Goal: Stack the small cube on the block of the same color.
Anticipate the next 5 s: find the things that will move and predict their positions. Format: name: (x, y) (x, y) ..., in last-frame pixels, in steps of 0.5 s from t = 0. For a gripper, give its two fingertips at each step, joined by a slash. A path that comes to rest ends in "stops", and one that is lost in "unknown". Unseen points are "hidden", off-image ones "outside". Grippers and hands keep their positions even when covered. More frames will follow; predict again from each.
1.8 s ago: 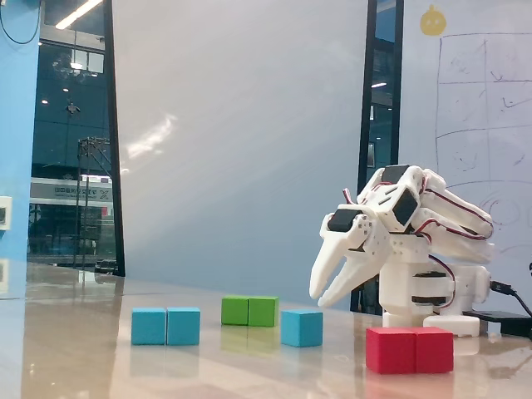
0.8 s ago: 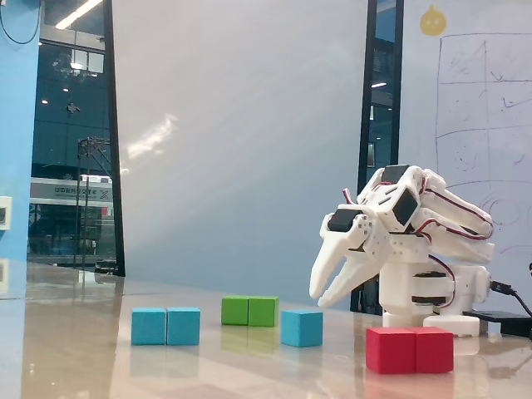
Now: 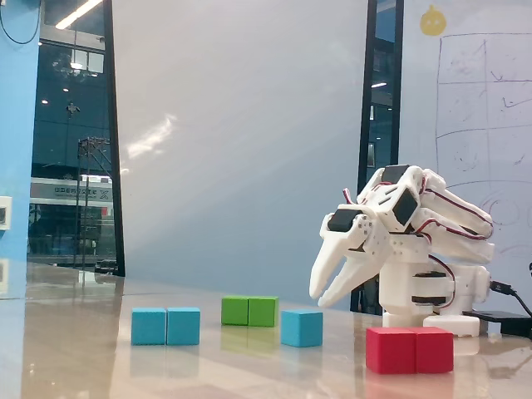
small blue cube: (302, 327) (302, 327) (302, 327) (302, 327) (302, 327) (302, 327) (302, 327) (302, 327) (302, 327) (295, 319) (286, 309)
gripper: (320, 305)/(317, 300) (320, 305)/(316, 300) (318, 283)/(314, 278) (299, 240)/(294, 235) (326, 297)/(320, 297) (328, 299)/(322, 299) (328, 300)/(290, 298) (334, 315)/(293, 321) (325, 330)/(286, 335) (308, 333)/(268, 334) (307, 333)/(284, 334)

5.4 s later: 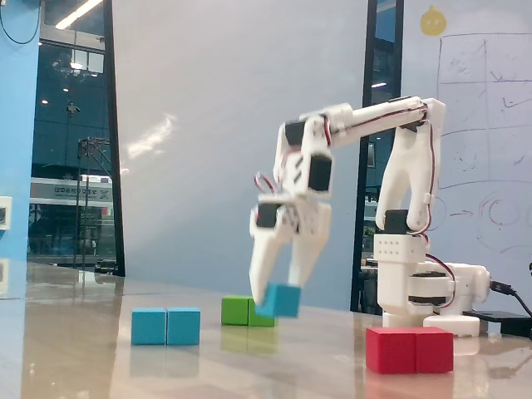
small blue cube: (278, 300) (242, 229) (190, 261) (193, 284) (181, 284) (182, 293) stops
gripper: (287, 310)/(264, 308) (249, 240)/(224, 232) (200, 267)/(174, 262) (202, 290)/(176, 287) (190, 289)/(163, 285) (190, 298)/(164, 295) (190, 299)/(161, 296) (190, 294)/(121, 288) (182, 289)/(116, 282) (214, 259)/(202, 256) (279, 251)/(276, 250)

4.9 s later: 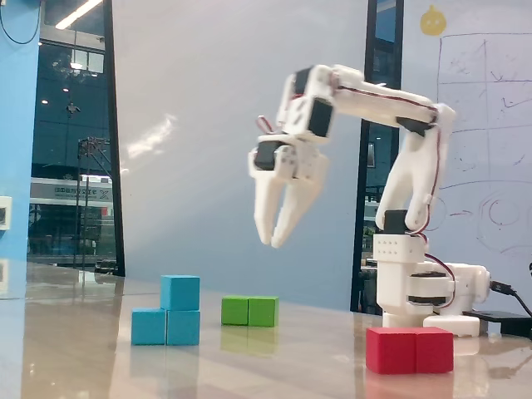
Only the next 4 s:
gripper: (270, 246)/(267, 245) (305, 294)/(303, 293) (309, 304)/(307, 302) (317, 303)/(315, 301) (323, 311)/(322, 309) stops

